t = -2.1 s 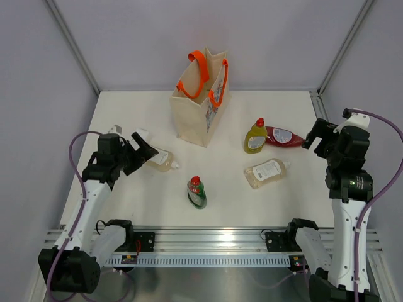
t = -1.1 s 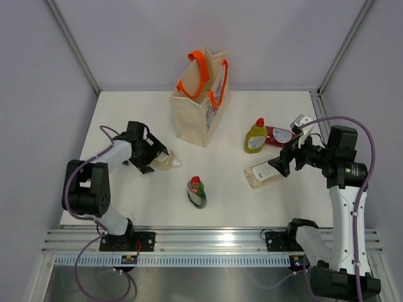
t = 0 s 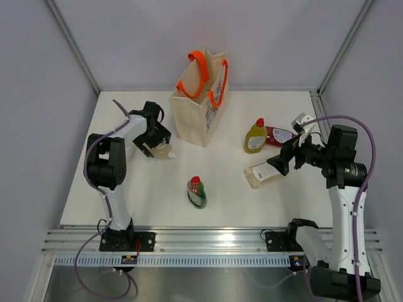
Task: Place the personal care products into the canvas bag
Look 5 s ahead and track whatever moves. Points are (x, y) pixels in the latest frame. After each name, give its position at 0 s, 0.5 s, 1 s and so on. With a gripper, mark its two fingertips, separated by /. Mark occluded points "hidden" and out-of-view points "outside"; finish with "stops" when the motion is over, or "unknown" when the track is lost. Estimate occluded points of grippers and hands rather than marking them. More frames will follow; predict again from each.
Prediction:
clear amber bottle with white cap: (156, 147) (151, 146) (151, 147) (152, 148) (156, 151) (159, 151) (164, 152) (167, 153) (168, 154) (162, 149) (152, 125)
robot's left gripper: (152, 157)/(166, 144) (143, 155)/(160, 148) (143, 151)/(161, 151) (144, 152)/(160, 154) (150, 157)/(166, 156) (157, 162)/(168, 155) (166, 162)/(173, 156) (168, 161)/(172, 154) (167, 161)/(171, 155) (163, 159)/(165, 152) (155, 134)/(156, 126)
robot's right gripper: (268, 160)/(283, 144) (266, 161)/(279, 145) (264, 165)/(276, 147) (263, 167)/(275, 149) (263, 168)/(275, 150) (262, 171)/(273, 153) (262, 175)/(271, 159) (261, 179)/(270, 162) (262, 178)/(271, 162) stops

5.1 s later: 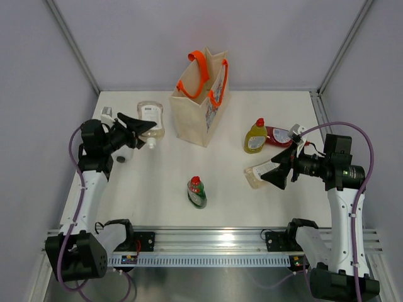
clear amber bottle with white cap: (150, 122) (176, 94) (200, 80) (210, 95) (207, 96) (207, 96) (207, 96) (207, 96) (207, 96) (207, 96) hidden
yellow bottle with red cap: (256, 138) (256, 138) (256, 138) (256, 138) (256, 138) (256, 138) (255, 138) (254, 140) (251, 134) (233, 102) (206, 76)
robot's left gripper: (155, 130)/(155, 122) (193, 84)/(195, 74) (193, 89)/(200, 82) (191, 87)/(206, 78) (163, 94)/(183, 89) (146, 162)/(164, 158) (145, 174)/(161, 169) (147, 174)/(162, 168) stops
robot's right gripper: (262, 176)/(271, 159) (261, 176)/(271, 160) (261, 179)/(271, 162) (262, 174)/(273, 160) (269, 154)/(280, 138) (267, 143)/(272, 125) (260, 140)/(262, 124) (249, 145)/(249, 135) (248, 134)/(253, 128) (229, 90)/(236, 90) (197, 61)/(205, 61)

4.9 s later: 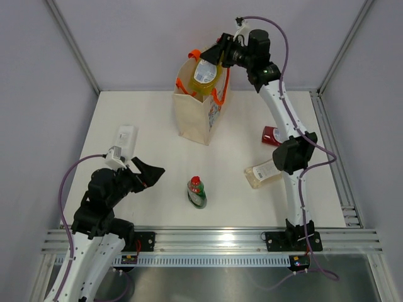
yellow bottle with red cap: (207, 72) (206, 94) (206, 100) (203, 101) (203, 101) (203, 101) (203, 101) (203, 101) (203, 101) (203, 101) hidden
white bottle with black cap: (126, 143) (126, 143) (126, 143) (126, 143) (126, 143) (127, 143) (149, 142) (167, 121) (184, 75) (192, 71) hidden
robot's left gripper: (149, 175)/(163, 169) (145, 178)/(160, 171) (129, 174)/(149, 165) (113, 151)/(135, 147) (113, 145)/(133, 145) (120, 147)/(136, 146) (148, 152)/(159, 144) (167, 131)/(175, 123) (181, 75)/(192, 69) (189, 82)/(203, 77) (193, 79)/(212, 77)
robot's right gripper: (200, 56)/(208, 57) (198, 85)/(208, 80) (202, 70)/(218, 56) (240, 154)/(248, 135) (245, 169)/(251, 153) (248, 168)/(254, 152) (252, 168)/(259, 152) (257, 169)/(267, 153) (258, 170)/(269, 155) (258, 173)/(268, 158) (262, 160)/(275, 149)

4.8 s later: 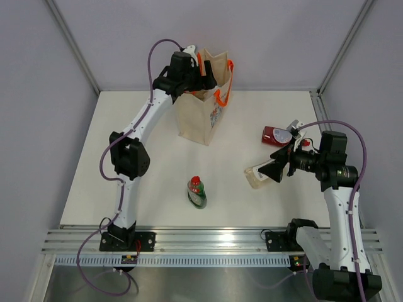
red bottle: (283, 138) (283, 138) (283, 138) (283, 138) (283, 137) (279, 137) (274, 142) (269, 146) (264, 152) (258, 154) (259, 125)
clear amber bottle with white cap: (266, 172) (266, 172) (266, 172) (266, 172) (266, 172) (266, 172) (266, 172) (263, 175) (258, 178) (257, 182) (256, 184)
robot's left gripper: (196, 84)/(215, 82) (171, 69)/(193, 70) (153, 155)/(172, 156) (149, 176)/(165, 173) (153, 179)/(168, 175) (154, 180)/(168, 175) (155, 180)/(169, 176) (156, 180)/(170, 176) (156, 180)/(170, 176) (156, 181)/(169, 177) (158, 177)/(171, 174)
robot's right gripper: (259, 169)/(270, 156) (272, 155)/(286, 142) (284, 151)/(292, 134) (284, 143)/(290, 128) (282, 144)/(287, 130) (279, 145)/(284, 132) (273, 150)/(283, 140) (268, 153)/(278, 144) (262, 160)/(270, 153) (256, 163)/(261, 159) (252, 139)/(258, 139)

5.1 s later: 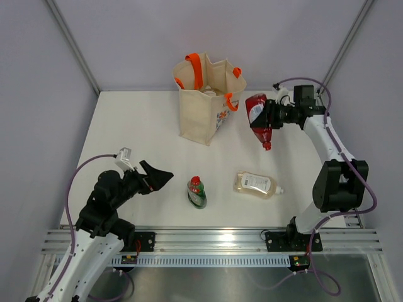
red bottle: (259, 120) (229, 48) (214, 69) hidden hidden hidden hidden hidden hidden hidden hidden
green bottle with red cap: (196, 193) (196, 193) (196, 193) (196, 193) (196, 193) (196, 193) (196, 191) hidden (192, 167) (200, 107) (205, 62)
robot's left gripper: (159, 177)/(172, 173) (161, 173)/(174, 170) (161, 174)/(175, 173) (167, 172)/(183, 174) (181, 199)/(205, 201) (186, 191)/(209, 186) (189, 183)/(202, 180) (189, 180)/(196, 180) (189, 168)/(196, 169) (201, 119)/(208, 119) (205, 67)/(211, 64)
robot's right gripper: (251, 126)/(256, 126) (217, 50)/(224, 53) (200, 78)/(215, 79) (234, 60)/(251, 43) (258, 168)/(268, 154) (255, 178)/(265, 161) (257, 174)/(267, 158) stops

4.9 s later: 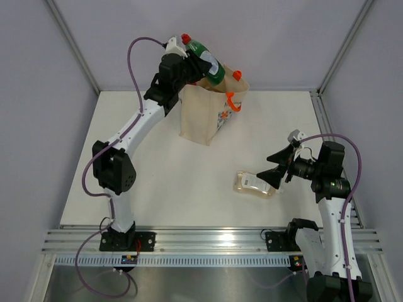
green bottle with red cap: (205, 61) (208, 72) (204, 78) (200, 84) stops
clear amber bottle with white cap: (256, 184) (256, 184) (256, 184) (256, 184) (257, 183) (257, 180) (254, 179) (252, 180) (251, 179) (247, 179) (238, 181)
robot's left gripper: (204, 66)/(210, 64) (207, 77)/(212, 73) (194, 68)/(212, 64) (159, 121)/(179, 123) (155, 174)/(171, 174) (163, 178)/(176, 176) (181, 186)/(194, 183) (209, 180)/(223, 175) (231, 171)/(243, 166) (241, 168)/(249, 164) (238, 167)/(244, 163)
robot's right gripper: (257, 174)/(267, 158) (257, 174)/(266, 159) (262, 169)/(271, 152) (256, 187)/(263, 169) (254, 192)/(260, 176) (253, 188)/(260, 174) (248, 188)/(257, 175) (244, 186)/(252, 174) (243, 184)/(250, 172) (241, 184)/(248, 172) (239, 182)/(246, 170)

